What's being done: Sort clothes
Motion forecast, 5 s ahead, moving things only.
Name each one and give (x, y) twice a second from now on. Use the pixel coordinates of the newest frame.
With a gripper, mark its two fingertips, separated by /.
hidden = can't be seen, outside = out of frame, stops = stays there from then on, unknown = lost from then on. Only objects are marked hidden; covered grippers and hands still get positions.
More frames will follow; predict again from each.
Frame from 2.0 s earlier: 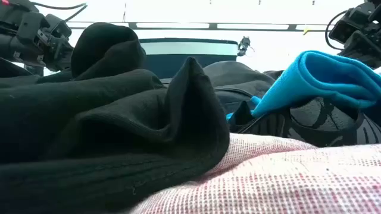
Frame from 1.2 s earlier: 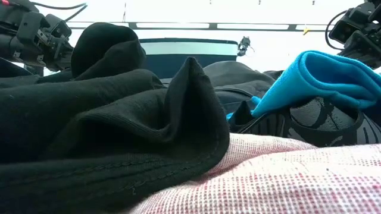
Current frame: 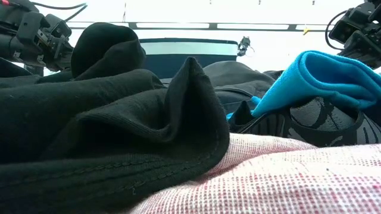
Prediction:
robot's left gripper: (99, 62)/(99, 61) (99, 62)/(99, 61) (99, 62)/(99, 61) (95, 28)/(95, 28) outside outside outside outside (111, 39)/(96, 22) (112, 83)/(103, 81) (103, 113)/(97, 112)

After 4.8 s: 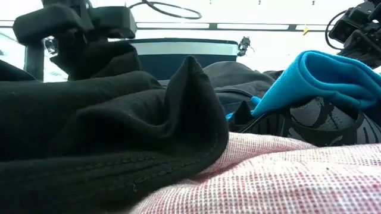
black garment: (103, 131) (106, 133) (113, 68) (129, 49) (146, 29) (162, 9) (174, 22) (185, 36) hidden hidden hidden
robot's left gripper: (110, 105)/(101, 104) (109, 80)/(108, 80) outside outside outside outside outside (182, 2)/(182, 2) (177, 46)/(177, 46) (183, 83)/(183, 83) (185, 108)/(185, 108)
robot's right gripper: (320, 71)/(315, 76) (318, 67)/(314, 73) (317, 64)/(312, 70) (316, 63)/(312, 69) (315, 60)/(311, 67) stops

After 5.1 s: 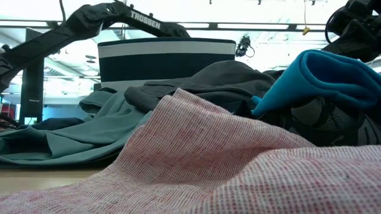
dark sock: (56, 128) (56, 128) (56, 128) (56, 128) (56, 128) (56, 128) (56, 128) (56, 128) (56, 128) (56, 131) (64, 122)
robot's left gripper: (185, 111)/(186, 111) (193, 110)/(196, 110) (188, 104)/(194, 103) (189, 64)/(194, 61) (185, 3)/outside outside outside (75, 73)/(74, 67) (51, 121)/(47, 116) (61, 137)/(56, 136) (70, 118)/(70, 118)

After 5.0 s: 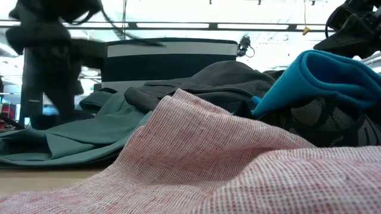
dark sock: (64, 122) (106, 44) (131, 33) (157, 22) hidden hidden hidden hidden hidden hidden hidden
robot's left gripper: (70, 118)/(70, 118) (104, 31)/(104, 31) outside (151, 3)/(151, 3) (177, 41)/(178, 41) (178, 47)/(182, 45) (173, 34)/(176, 29) outside (152, 35)/(156, 21) (140, 48)/(143, 35) (118, 53)/(117, 42)
robot's right gripper: (313, 51)/(308, 58) (313, 51)/(308, 58) (313, 51)/(308, 58) (313, 51)/(308, 58) (313, 51)/(308, 58) (313, 51)/(308, 58) (313, 51)/(308, 58) (313, 51)/(308, 58) (313, 51)/(308, 58) (311, 45)/(306, 52) (279, 27)/(276, 33)

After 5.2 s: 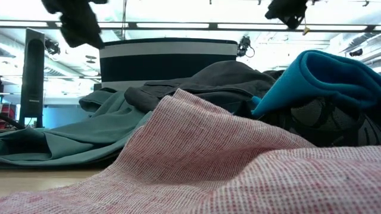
dark gray garment: (215, 91) (215, 91) (215, 91) (215, 91) (215, 91) (216, 87) (216, 67) (217, 46) (211, 23) (200, 11) (192, 19)
robot's left gripper: (102, 47)/(98, 34) (78, 53)/(71, 39) (78, 52)/(72, 39) (79, 51)/(72, 37) (80, 51)/(73, 37) (82, 48)/(76, 34) (83, 48)/(76, 34) (83, 48)/(76, 34) (83, 48)/(76, 34) (83, 48)/(76, 34) (86, 49)/(81, 36)
robot's right gripper: (269, 10)/(267, 17) (312, 22)/(312, 25) (283, 46)/(284, 49) (251, 44)/(251, 55) (246, 71)/(242, 81) (246, 116)/(244, 118) (238, 68)/(238, 68) outside/(216, 0) outside outside outside

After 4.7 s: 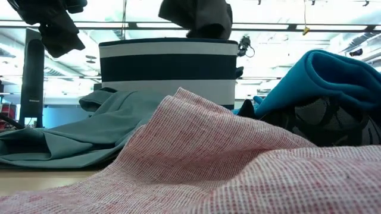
dark gray garment: (198, 11) (188, 24) (185, 39) (204, 39) (223, 40) (231, 40) (231, 40) (231, 40) (231, 40) (231, 40) hidden
robot's left gripper: (83, 48)/(76, 34) (88, 49)/(83, 36) (89, 48)/(84, 36) (90, 47)/(85, 34) (90, 47)/(85, 33) (97, 35)/(91, 19) (109, 9)/outside (105, 21)/(98, 5) (105, 21)/(98, 5) (105, 21)/(98, 5) (108, 23)/(102, 8)
robot's right gripper: outside outside (184, 25)/(185, 26) (183, 35)/(187, 39) (206, 9)/(211, 16) outside/(228, 4) outside/(248, 10) (274, 34)/(273, 47) (293, 80)/(285, 85) (284, 101)/(275, 104) (263, 103)/(260, 105)

